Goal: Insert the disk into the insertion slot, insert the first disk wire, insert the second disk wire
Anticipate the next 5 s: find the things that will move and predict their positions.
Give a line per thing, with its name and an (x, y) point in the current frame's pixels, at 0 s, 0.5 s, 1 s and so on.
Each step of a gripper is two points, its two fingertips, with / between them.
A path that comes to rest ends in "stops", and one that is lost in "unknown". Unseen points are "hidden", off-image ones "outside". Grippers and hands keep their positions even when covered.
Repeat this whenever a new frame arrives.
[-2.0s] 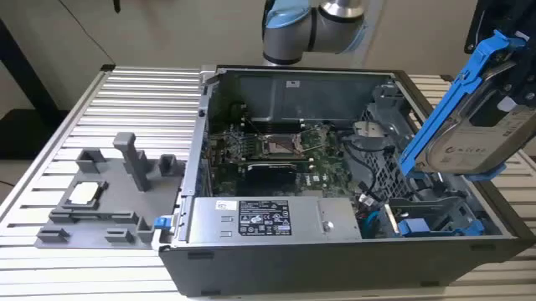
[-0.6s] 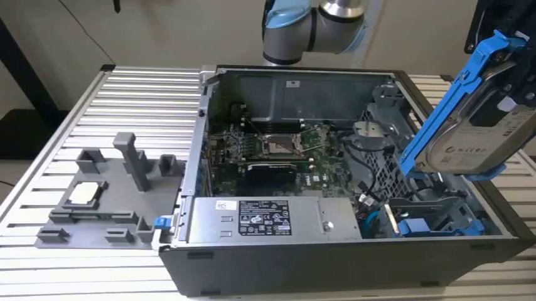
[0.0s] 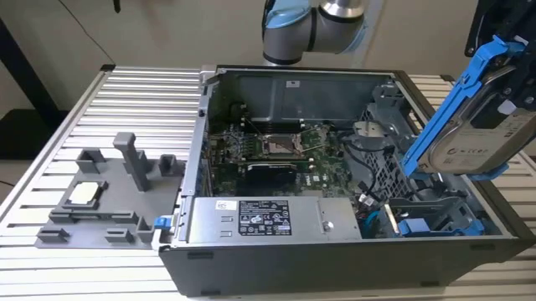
hard disk in blue caddy: (490, 115) (486, 122) (483, 126) (480, 131) (477, 135) (474, 141) (470, 146) (467, 152) (464, 156) (461, 161) (459, 166)
gripper: (467, 110)/(481, 125) (463, 116)/(477, 131) (461, 120)/(475, 135) (459, 125)/(472, 140) (457, 130)/(471, 145) (456, 135)/(469, 150) (454, 140)/(466, 155) (452, 144)/(464, 159) (450, 148)/(462, 163) (449, 151)/(461, 166) (447, 155)/(458, 170)

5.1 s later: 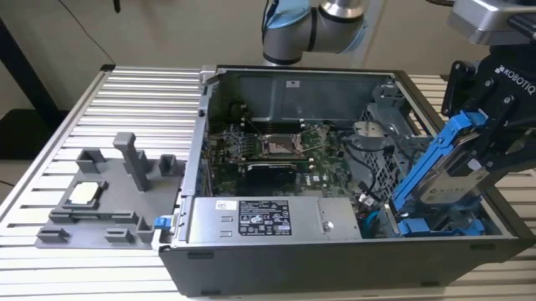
hard disk in blue caddy: (458, 167) (455, 171) (453, 174) (450, 178) (448, 181) (445, 186) (442, 190) (440, 194) (437, 196) (436, 198) (431, 207)
gripper: (446, 156)/(458, 171) (444, 160)/(456, 175) (443, 162)/(454, 177) (440, 166)/(451, 181) (437, 171)/(448, 186) (434, 175)/(444, 190) (431, 180)/(441, 194) (428, 184)/(437, 198) (426, 187)/(435, 202) stops

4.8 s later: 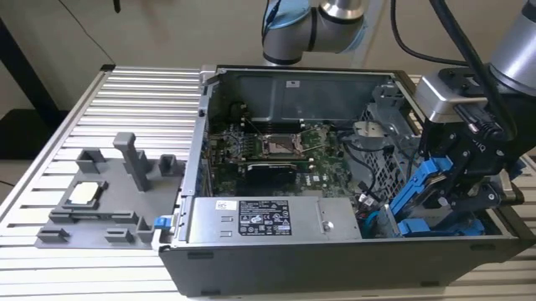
hard disk in blue caddy: (435, 199) (424, 218) (420, 226) stops
gripper: (425, 188)/(434, 203) (424, 188)/(434, 204) (424, 185)/(436, 205) (431, 176)/(444, 195) (437, 172)/(451, 192) (446, 168)/(460, 188) (449, 166)/(463, 186) (452, 165)/(468, 184) (456, 162)/(471, 181) (458, 159)/(472, 178) (460, 158)/(474, 177)

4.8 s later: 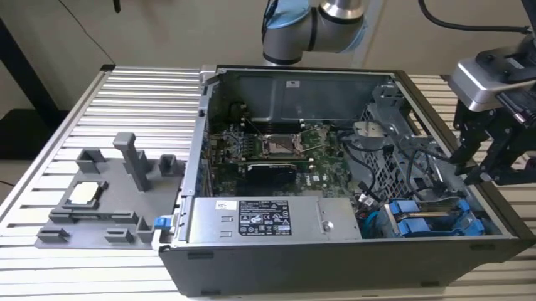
gripper: (459, 158)/(474, 177) (459, 156)/(473, 175) (459, 154)/(473, 173) (459, 154)/(473, 173) (461, 157)/(471, 170) (464, 161)/(468, 166) (464, 161)/(468, 166) (465, 163)/(469, 168) (463, 166)/(467, 171) (457, 167)/(461, 173) (453, 170)/(458, 175)

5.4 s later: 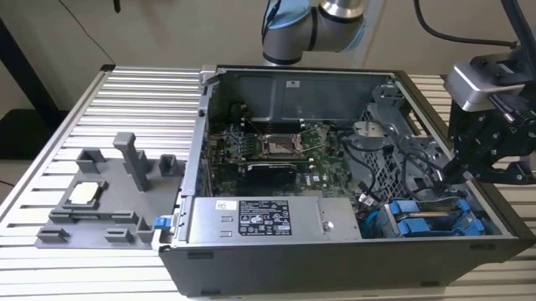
gripper: (452, 171)/(456, 177) (454, 176)/(458, 182) (452, 179)/(456, 185) (450, 181)/(454, 187) (450, 183)/(454, 189) (450, 185)/(454, 191) (450, 188)/(453, 193) (450, 189)/(454, 195) stops

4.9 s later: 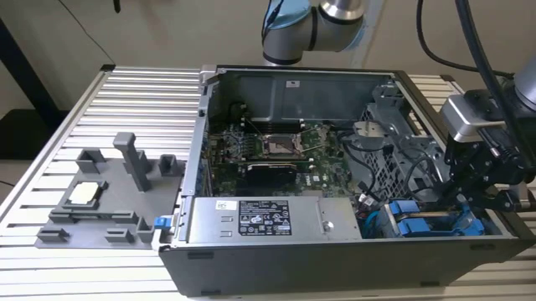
gripper: (449, 192)/(452, 198) (448, 193)/(451, 199) (447, 195)/(450, 200) (446, 195)/(450, 200) (446, 193)/(451, 201) (452, 184)/(459, 195) (461, 174)/(468, 185) (465, 170)/(472, 181) (464, 169)/(471, 180) (458, 162)/(465, 172) (450, 151)/(456, 161)

